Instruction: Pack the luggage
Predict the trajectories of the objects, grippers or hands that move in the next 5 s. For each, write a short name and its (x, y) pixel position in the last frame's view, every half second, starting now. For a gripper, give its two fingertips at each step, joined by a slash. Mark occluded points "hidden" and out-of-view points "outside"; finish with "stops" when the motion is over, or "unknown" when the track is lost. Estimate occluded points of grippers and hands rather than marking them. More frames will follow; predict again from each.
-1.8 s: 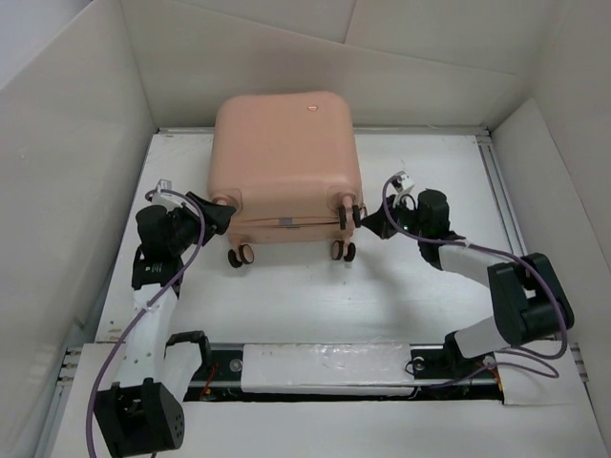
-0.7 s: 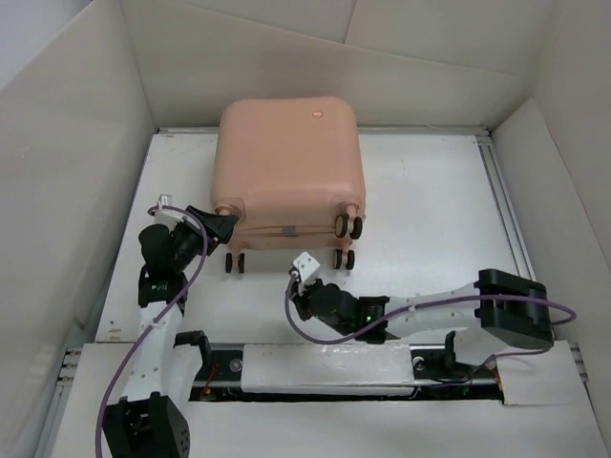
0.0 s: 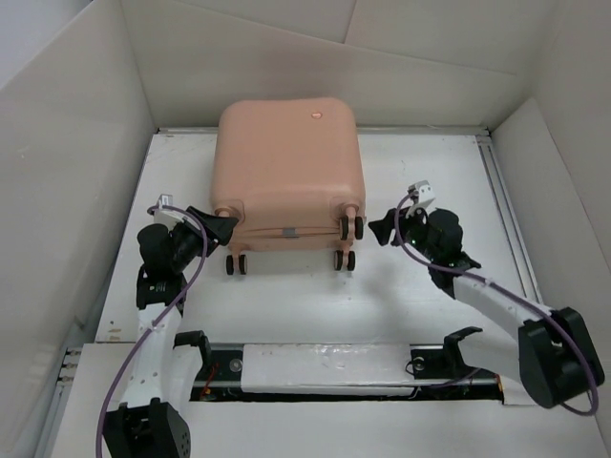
pink hard-shell suitcase: (288, 178) (288, 178) (288, 178) (286, 178) (285, 180) (300, 189) (307, 193) (305, 195) (305, 196) (311, 183) (317, 171)
robot's left gripper: (226, 228)/(235, 218) (228, 229)/(237, 219) (228, 229)/(237, 220) (228, 229)/(237, 220) (226, 228)/(236, 220) (229, 228)/(238, 219) (233, 233)/(240, 225) (232, 243)/(239, 236) (209, 244)/(223, 237) (208, 240)/(226, 237) (223, 222)/(239, 222)
robot's right gripper: (370, 222)/(386, 217) (355, 234)/(362, 227) (355, 231)/(364, 220) (358, 222)/(359, 221) (357, 224)/(357, 224) (310, 269)/(310, 269) (235, 251)/(235, 251) (225, 278)/(235, 264) (300, 254)/(330, 238) (342, 268)/(375, 258) (402, 183)/(413, 184)

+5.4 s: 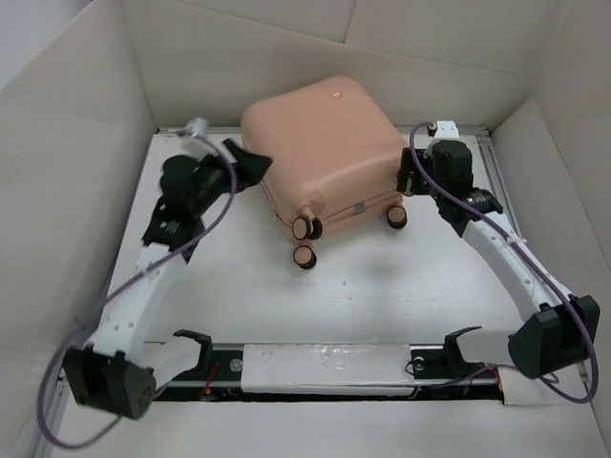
robot's left gripper: (249, 165)/(270, 159) (299, 262)/(313, 265) (286, 242)/(310, 239) (276, 222)/(299, 215) (295, 222)/(313, 219) (307, 221)/(311, 221) (311, 220)/(315, 219) (325, 212)/(327, 212) (293, 184)/(313, 182) (305, 200)/(323, 198) (317, 197)/(330, 196)
robot's right gripper: (401, 174)/(428, 174) (385, 200)/(393, 198) (333, 258)/(339, 255) (306, 250)/(317, 242) (306, 239)/(314, 234) (306, 236)/(306, 236) (305, 243)/(305, 243) (257, 235)/(257, 235) (308, 243)/(324, 238) (319, 224)/(333, 220) (309, 229)/(320, 224)

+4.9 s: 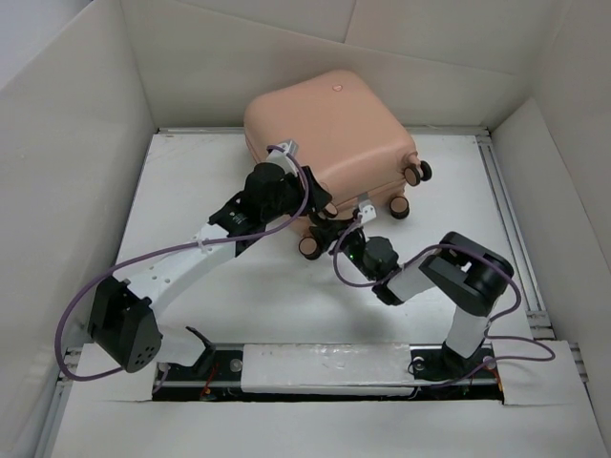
robot's left gripper: (316, 197)/(330, 196) (321, 198)/(327, 197) (296, 198)/(318, 194) (311, 215)/(321, 214) (318, 217)/(324, 216) (309, 215)/(329, 211) (278, 236)/(289, 235) (290, 230)/(306, 229) (288, 219)/(305, 218) (301, 219)/(304, 219) (267, 209)/(269, 208)
robot's right gripper: (310, 227)/(322, 221) (303, 234)/(313, 228) (308, 228)/(308, 228) (309, 234)/(309, 234) (292, 231)/(292, 231) (284, 250)/(300, 242) (309, 229)/(337, 217) (300, 219)/(332, 206) (304, 209)/(334, 197) (307, 214)/(325, 206) (317, 218)/(334, 210)

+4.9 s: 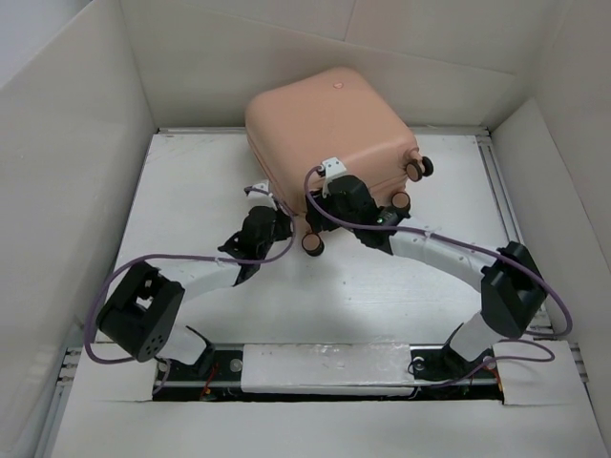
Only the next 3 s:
robot's left gripper: (286, 216)/(288, 216) (273, 225)/(276, 224) (300, 221)/(321, 223) (317, 224)/(319, 224) (297, 215)/(299, 215) (245, 220)/(268, 208) (231, 220)/(255, 218)
robot's right gripper: (311, 216)/(329, 209) (327, 221)/(342, 215) (326, 222)/(341, 215) (328, 222)/(343, 214) (325, 222)/(340, 215) (312, 234)/(339, 220) (362, 220)/(394, 199)

